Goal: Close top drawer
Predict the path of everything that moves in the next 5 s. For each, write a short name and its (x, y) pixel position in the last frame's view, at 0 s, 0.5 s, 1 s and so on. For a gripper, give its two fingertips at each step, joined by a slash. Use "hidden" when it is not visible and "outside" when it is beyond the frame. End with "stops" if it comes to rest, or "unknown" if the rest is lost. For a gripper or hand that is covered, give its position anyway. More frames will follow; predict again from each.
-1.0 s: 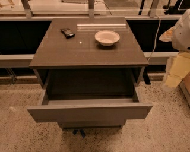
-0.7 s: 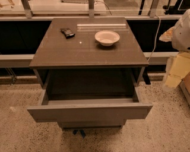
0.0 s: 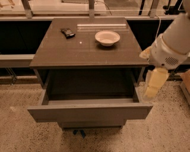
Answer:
grey top drawer: (90, 95) (90, 95) (90, 95) (90, 95) (90, 95) (90, 95) (90, 95) (90, 90) (90, 85) (90, 83) (90, 78)
robot gripper with yellow fingers: (140, 56)/(147, 99) (127, 88)/(128, 112) (119, 105)/(119, 108) (112, 114)/(112, 117) (106, 125)/(107, 128) (103, 124)/(103, 127) (100, 123)/(100, 126) (100, 118)/(100, 121) (100, 113)/(100, 115) (98, 105)/(98, 107) (97, 98)/(97, 100)

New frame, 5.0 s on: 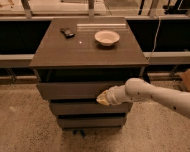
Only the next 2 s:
robot gripper with yellow fingers: (97, 98)/(97, 100) (96, 97)/(96, 99) (94, 94)/(94, 96) (93, 91)/(93, 94) (92, 91)/(91, 94)

